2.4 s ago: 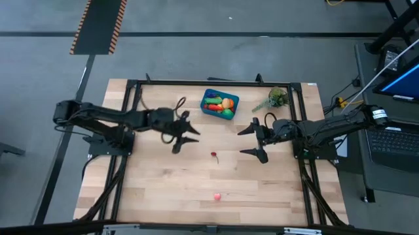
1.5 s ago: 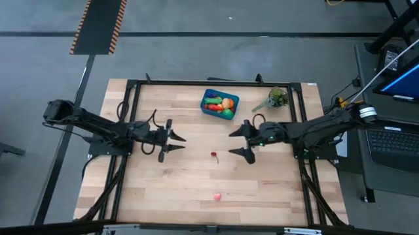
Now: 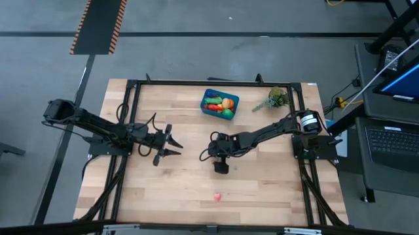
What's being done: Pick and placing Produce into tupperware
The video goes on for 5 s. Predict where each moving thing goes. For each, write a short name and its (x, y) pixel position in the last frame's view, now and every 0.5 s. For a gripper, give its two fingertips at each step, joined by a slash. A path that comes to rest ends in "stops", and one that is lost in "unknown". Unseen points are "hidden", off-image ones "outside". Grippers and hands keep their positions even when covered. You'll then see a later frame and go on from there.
red cherry with stem: hidden hidden hidden hidden hidden (239, 132) (246, 138) (250, 138) (251, 121) (246, 109) (238, 105)
robot's right gripper: (213, 164)/(214, 149) (213, 160)/(214, 151) (214, 156)/(214, 155) (212, 150)/(213, 149) (226, 133)/(226, 132) (238, 133)/(238, 132) (246, 140)/(246, 139) (249, 141)/(249, 140) (250, 119)/(250, 118) (245, 109)/(246, 108) (234, 106)/(235, 105)

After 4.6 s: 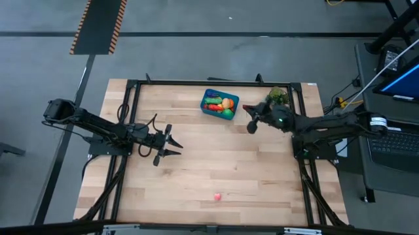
red cherry with stem: (245, 107) (237, 105) hidden hidden hidden hidden hidden (221, 106) stops
robot's right gripper: (243, 107)/(244, 107) (234, 106)/(234, 105) (231, 101)/(232, 101) (233, 99)/(233, 99) (232, 101)/(234, 98) (230, 98)/(232, 95) (235, 105)/(237, 101) (244, 127)/(244, 122) (247, 135)/(247, 131) (245, 142)/(244, 137) (239, 158)/(238, 152)

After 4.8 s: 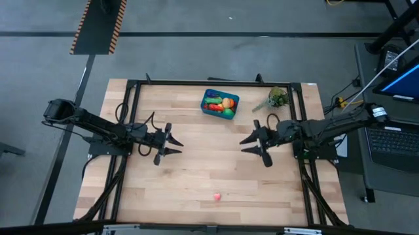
robot's right gripper: (242, 150)/(240, 144) (234, 166)/(234, 163) (229, 182)/(229, 181) (224, 181)/(223, 177) (223, 184)/(221, 170) (222, 192)/(220, 179) (219, 196)/(216, 183) (217, 203)/(214, 190) (218, 203)/(216, 190) stops

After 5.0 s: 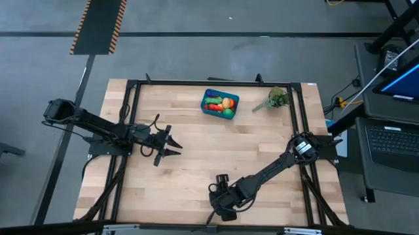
small pink radish: hidden hidden hidden hidden (232, 152) (240, 146) (247, 140) (249, 139) (249, 138) (249, 135) (246, 130)
robot's right gripper: (218, 204)/(217, 193) (218, 201)/(217, 197) (221, 198)/(221, 194) (226, 181)/(226, 177) (231, 157)/(232, 153) (241, 148)/(243, 145) (246, 141)/(248, 138) (248, 142)/(249, 139) (249, 144)/(250, 140) (249, 144)/(248, 141) (247, 132)/(247, 129)

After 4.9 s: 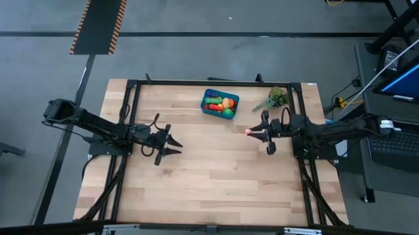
small pink radish: (248, 132) (238, 120) (233, 109) (230, 97) hidden hidden hidden hidden (234, 107) stops
robot's left gripper: (183, 147)/(182, 152) (184, 143)/(183, 148) (184, 143)/(183, 148) (184, 143)/(183, 148) (184, 143)/(183, 148) (184, 143)/(183, 148) (184, 143)/(183, 148) (184, 143)/(183, 148) (184, 141)/(184, 147) (179, 137)/(178, 142) (165, 134)/(164, 139)
robot's right gripper: (247, 134)/(247, 131) (239, 124)/(239, 121) (230, 108)/(231, 105) (229, 99)/(230, 97) (233, 98)/(233, 96) (232, 99)/(233, 97) (231, 102)/(231, 100) (229, 102)/(231, 99) (230, 103)/(233, 98) (236, 102)/(238, 96) (256, 118)/(255, 111)

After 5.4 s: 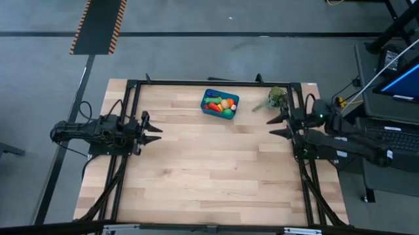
robot's right gripper: (269, 132)/(267, 123) (275, 142)/(271, 134) (275, 150)/(270, 142) (277, 161)/(270, 153) (265, 151)/(262, 142) (264, 143)/(262, 134) (264, 143)/(261, 134) (266, 140)/(264, 131) (264, 136)/(263, 128) stops

